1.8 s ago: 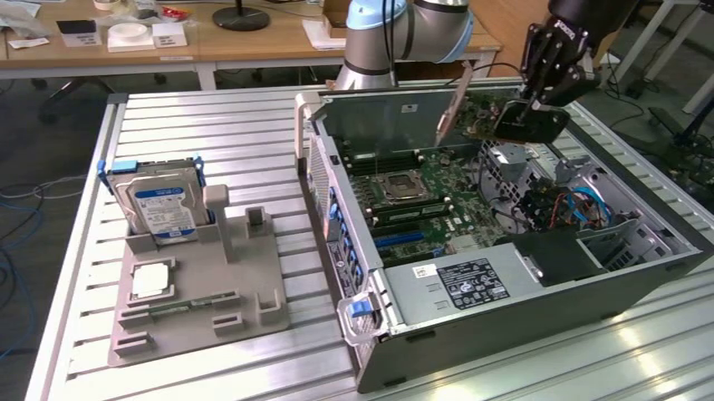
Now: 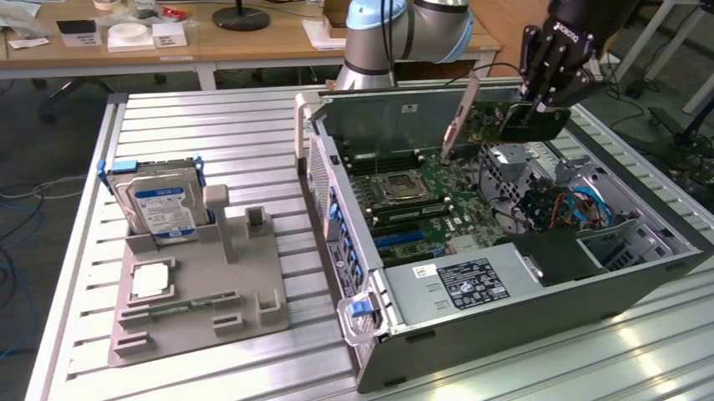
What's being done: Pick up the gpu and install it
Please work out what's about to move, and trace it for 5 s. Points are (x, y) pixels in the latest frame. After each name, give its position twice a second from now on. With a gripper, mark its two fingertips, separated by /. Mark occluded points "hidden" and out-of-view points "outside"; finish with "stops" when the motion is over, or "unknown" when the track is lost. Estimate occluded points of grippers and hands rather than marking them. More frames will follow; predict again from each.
graphics card: (508, 120) (507, 122) (506, 123) (504, 124) (501, 126) (495, 128) (489, 129) (488, 130) (486, 132) stops
gripper: (523, 114)/(529, 122) (524, 115)/(531, 123) (521, 115)/(527, 123) (517, 116)/(524, 124) (516, 117)/(523, 125) (506, 119)/(513, 127) (503, 120)/(510, 128) (500, 123)/(507, 131) stops

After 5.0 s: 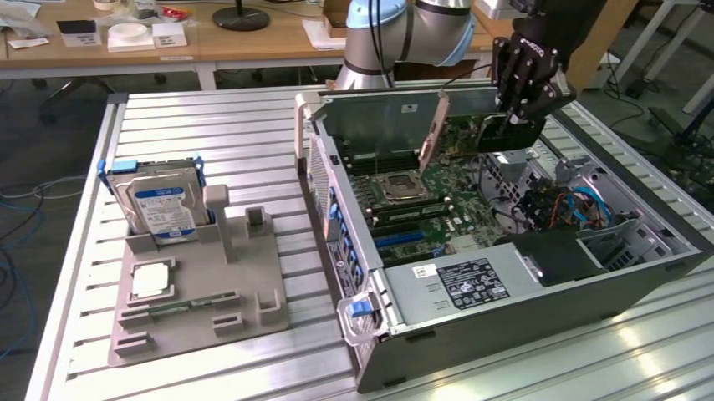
graphics card: (483, 134) (483, 134) (483, 135) (483, 136) (483, 136) (482, 137) (480, 140) (479, 143) (475, 144) stops
gripper: (498, 125)/(504, 133) (498, 126)/(504, 134) (497, 127)/(504, 135) (497, 127)/(504, 135) (497, 127)/(504, 135) (496, 128)/(503, 137) (494, 132)/(500, 140) (493, 134)/(499, 143) (492, 135)/(498, 143) (486, 136)/(492, 145) (485, 136)/(491, 145)

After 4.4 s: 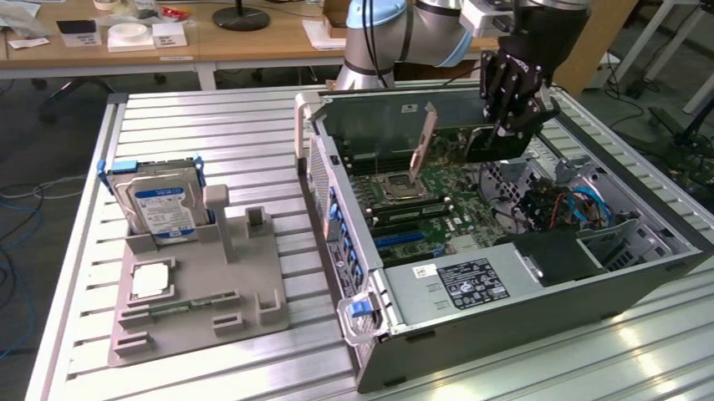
graphics card: (472, 145) (471, 145) (470, 145) (469, 146) (468, 146) (467, 146) (467, 146) (466, 148) (463, 151) (461, 155) (459, 158)
gripper: (487, 136)/(493, 144) (485, 136)/(491, 145) (485, 136)/(491, 145) (484, 136)/(490, 145) (483, 137)/(489, 145) (482, 137)/(488, 145) (482, 137)/(488, 145) (481, 138)/(487, 146) (478, 142)/(484, 150) (475, 145)/(481, 154) (473, 148)/(478, 157)

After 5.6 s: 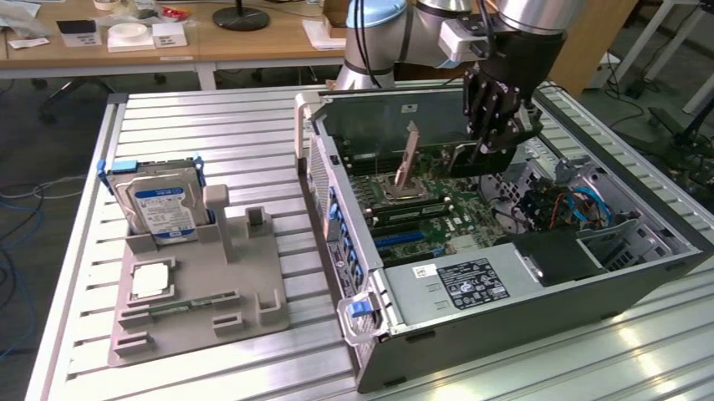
graphics card: (456, 163) (455, 166) (453, 169) (451, 173) (449, 175) (447, 178) (446, 180) stops
gripper: (471, 152)/(476, 160) (469, 155)/(475, 163) (467, 158)/(473, 167) (465, 161)/(471, 170) (463, 163)/(469, 172) (461, 166)/(467, 175) (460, 169)/(465, 177) stops

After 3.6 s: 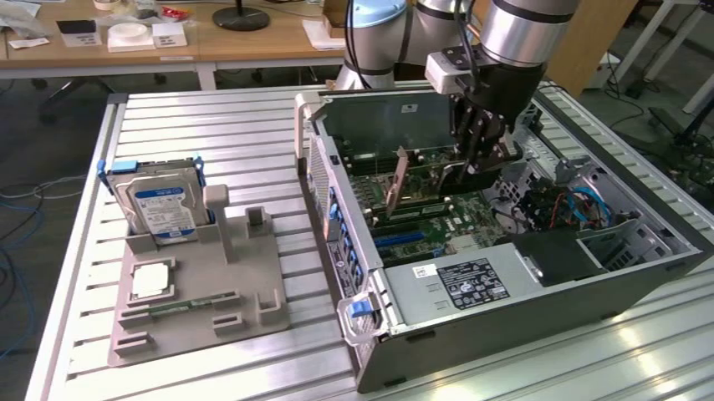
graphics card: (444, 183) (444, 183) (443, 184) (443, 185) (442, 185) (440, 186) (437, 189) (435, 193) (433, 196) stops
gripper: (458, 171)/(464, 179) (458, 171)/(464, 180) (458, 172)/(464, 180) (458, 172)/(463, 181) (456, 173)/(462, 182) (454, 174)/(459, 183) (451, 178)/(457, 187) (449, 182)/(455, 191) (447, 184)/(453, 193) stops

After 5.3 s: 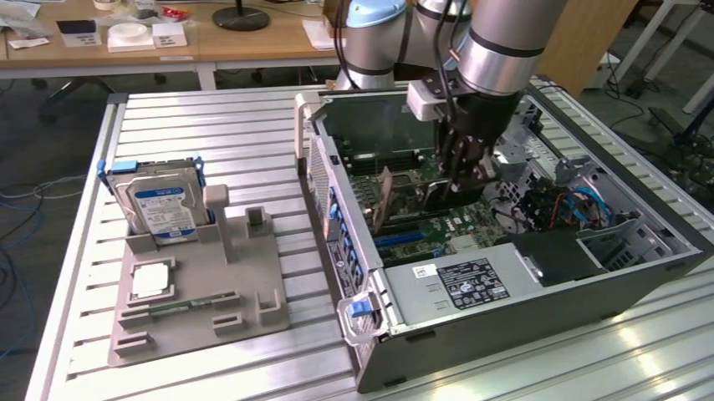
graphics card: (428, 198) (426, 200) (424, 202) (423, 204) (421, 205) (420, 206) stops
gripper: (443, 188)/(449, 197) (442, 191)/(447, 199) (440, 191)/(445, 200) (437, 192)/(442, 201) (435, 193)/(440, 202) (434, 193)/(439, 202) (434, 194)/(438, 203) stops

